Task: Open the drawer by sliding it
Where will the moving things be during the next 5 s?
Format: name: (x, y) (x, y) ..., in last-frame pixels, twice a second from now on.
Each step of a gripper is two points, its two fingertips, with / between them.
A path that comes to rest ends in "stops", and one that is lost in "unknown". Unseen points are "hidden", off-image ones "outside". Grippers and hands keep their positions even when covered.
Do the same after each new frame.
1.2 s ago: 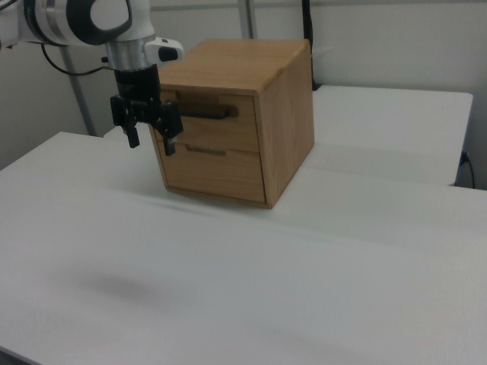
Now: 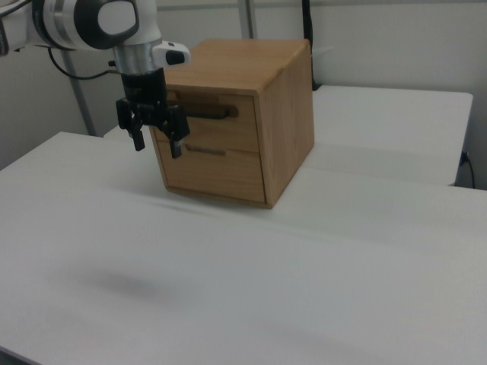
wooden drawer with black handle: (215, 107) (215, 107) (215, 107) (215, 107) (215, 107) (214, 109) (212, 111) (206, 117) (190, 132) (174, 147) (172, 151)
gripper: (177, 156)/(143, 150) (176, 150)/(155, 135) (179, 126)/(181, 97) (178, 120)/(184, 90) (194, 124)/(197, 102) (195, 123)/(197, 111) (196, 126)/(197, 116) (185, 130)/(186, 125) (164, 149)/(165, 143) (140, 169)/(142, 163) (126, 177)/(130, 156)

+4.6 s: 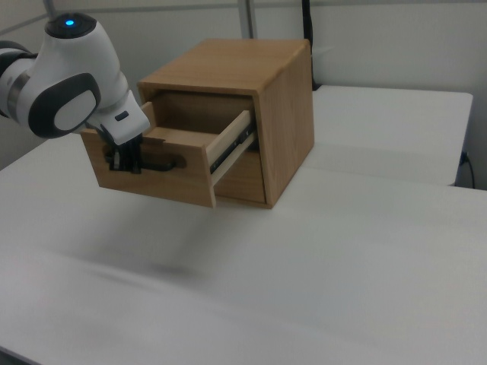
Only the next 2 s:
gripper: (137, 172)/(139, 165) (122, 181)/(125, 156) (119, 164)/(93, 143) (149, 151)/(115, 142) (174, 151)/(141, 145)

